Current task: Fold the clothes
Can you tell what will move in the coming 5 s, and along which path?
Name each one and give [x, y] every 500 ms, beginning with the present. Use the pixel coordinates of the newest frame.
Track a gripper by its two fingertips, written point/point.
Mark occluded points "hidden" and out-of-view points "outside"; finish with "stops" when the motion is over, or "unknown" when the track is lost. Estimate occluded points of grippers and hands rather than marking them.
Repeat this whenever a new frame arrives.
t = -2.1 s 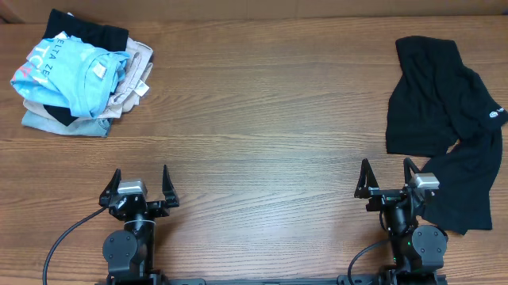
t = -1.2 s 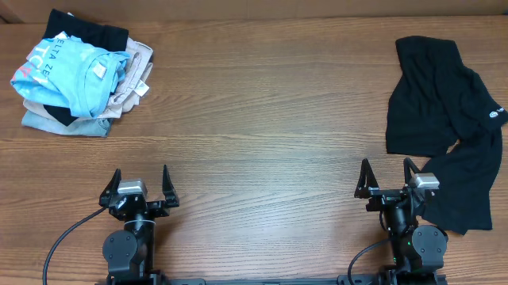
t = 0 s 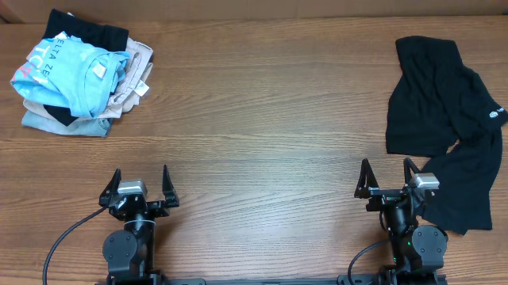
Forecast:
black shirt: [448, 128] [448, 128] [448, 128] [448, 128] [448, 128] [448, 128] [448, 128] [448, 128] [448, 128] [448, 128] [430, 120]
robot's left gripper: [121, 171]/[165, 166] [121, 171]/[165, 166] [121, 168]/[165, 164] [116, 164]/[162, 161] [103, 148]/[155, 147] [117, 122]/[165, 122] [138, 117]/[178, 115] [145, 123]/[183, 120] [146, 122]/[183, 119] [146, 120]/[181, 117] [121, 90]/[160, 86]
robot's right gripper: [365, 160]/[405, 160] [365, 160]/[405, 160] [368, 157]/[409, 156] [377, 154]/[422, 151] [391, 131]/[445, 127] [383, 111]/[433, 110] [379, 105]/[415, 110] [382, 131]/[406, 138] [387, 139]/[404, 145] [396, 146]/[398, 147] [344, 117]/[344, 117]

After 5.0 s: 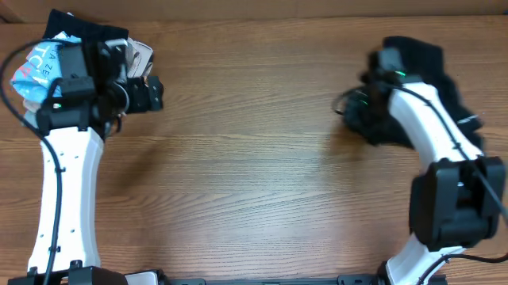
black shirt: [430, 120] [308, 158] [279, 158] [279, 158] [279, 154] [279, 135] stops
robot's left gripper: [121, 90]/[160, 86] [95, 91]/[138, 82] [113, 100]/[155, 95] [123, 99]/[165, 96] [125, 101]/[166, 98] [127, 103]/[166, 100] [127, 104]/[167, 101] [120, 131]/[164, 122] [131, 163]/[173, 151] [140, 164]/[179, 153] [141, 158]/[179, 147]
robot's right gripper: [344, 117]/[344, 117] [206, 164]/[224, 156] [290, 125]/[314, 126] [291, 122]/[309, 123] [297, 120]/[298, 120] [314, 27]/[314, 27] [318, 12]/[354, 16] [348, 40]/[394, 44] [345, 125]/[387, 138] [345, 184]/[374, 196] [346, 182]/[371, 193]

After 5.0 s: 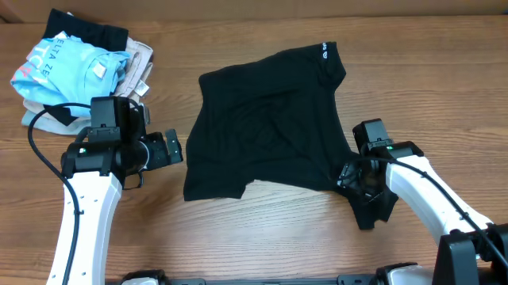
black shirt: [282, 132] [283, 132] [304, 127] [332, 121] [331, 122] [331, 122] [327, 123] [298, 127] [277, 130] stops
robot's left gripper: [141, 158]/[179, 147] [141, 157]/[179, 146] [140, 151]/[179, 140] [142, 136]/[180, 126] [188, 131]/[224, 142] [236, 124]/[264, 143] [226, 138]/[255, 156] [167, 149]/[201, 156] [163, 123]/[205, 124] [166, 167]/[207, 151] [173, 210]/[205, 191]
robot's right gripper: [346, 182]/[371, 193] [359, 184]/[359, 184] [423, 86]/[424, 86] [414, 81]/[445, 102] [410, 95]/[442, 121] [404, 101]/[436, 127] [402, 107]/[435, 132] [379, 127]/[411, 149] [389, 144]/[424, 171] [385, 176]/[416, 209] [370, 179]/[397, 211]

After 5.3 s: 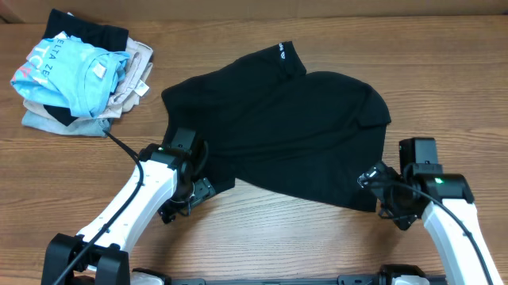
black shirt: [277, 130] [277, 130] [277, 130] [277, 130] [277, 130] [277, 130] [277, 130] [282, 127] [282, 127] [287, 111] [308, 66]
robot's left gripper: [175, 215]/[203, 198] [180, 210]/[200, 198] [179, 208]/[194, 201] [172, 206]/[197, 197] [172, 192]/[200, 185] [183, 194]/[196, 191] [188, 188]/[188, 188] [192, 143]/[192, 143] [192, 143]/[192, 143] [175, 104]/[175, 104] outside
robot's right gripper: [362, 181]/[390, 211] [364, 179]/[393, 208] [367, 178]/[396, 207] [367, 177]/[395, 205] [366, 177]/[395, 205] [367, 178]/[396, 206] [366, 184]/[392, 208] [357, 198]/[376, 218] [357, 193]/[369, 205] [380, 175]/[380, 176] [505, 75]/[505, 75]

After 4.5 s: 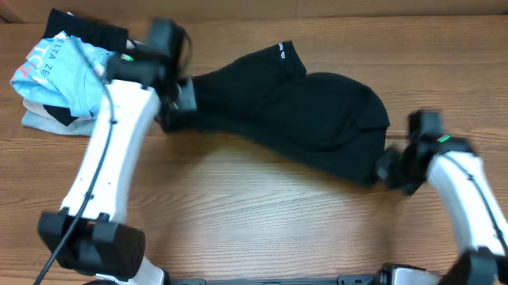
black shirt: [287, 111] [308, 66] [299, 91] [319, 41] [320, 28] [306, 68] [296, 106] [298, 114] [296, 105] [295, 102] [293, 103]
robot's left gripper: [175, 104]/[175, 104] outside outside outside outside [170, 71]/[170, 71] [198, 132]/[199, 132] [196, 135]/[196, 135] [205, 96]/[206, 96] [205, 97]/[219, 95] [189, 86]/[226, 86]
robot's right gripper: [380, 175]/[380, 176] [505, 75]/[505, 75] outside outside outside [411, 93]/[411, 93] [399, 159]/[399, 160] [412, 169]/[412, 169] [416, 141]/[416, 142] [399, 131]/[404, 135] [388, 119]/[409, 133]

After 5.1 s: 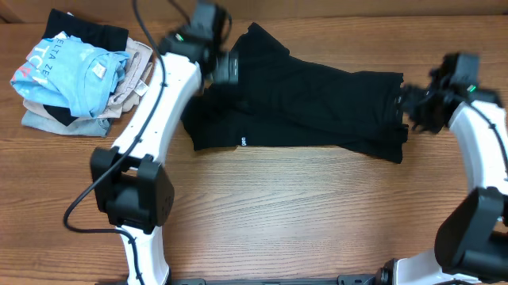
black shirt: [292, 103] [292, 103] [292, 103] [292, 103] [291, 106] [289, 112] stops
robot's left gripper: [190, 66]/[229, 67] outside [231, 31]/[263, 43] [227, 67]/[257, 77] [213, 96]/[245, 102] [204, 111]/[238, 116] [196, 40]/[232, 40] [205, 44]/[237, 50] [215, 56]/[234, 61] [224, 61]/[224, 61] [220, 46]/[220, 46]
robot's right gripper: [393, 102]/[416, 117] [403, 64]/[435, 77] [401, 68]/[434, 79] [401, 68]/[434, 79] [400, 72]/[433, 84] [396, 69]/[429, 80] [373, 57]/[404, 62] [379, 52]/[406, 56] [383, 51]/[403, 54] [379, 54]/[398, 57] [369, 61]/[387, 64]

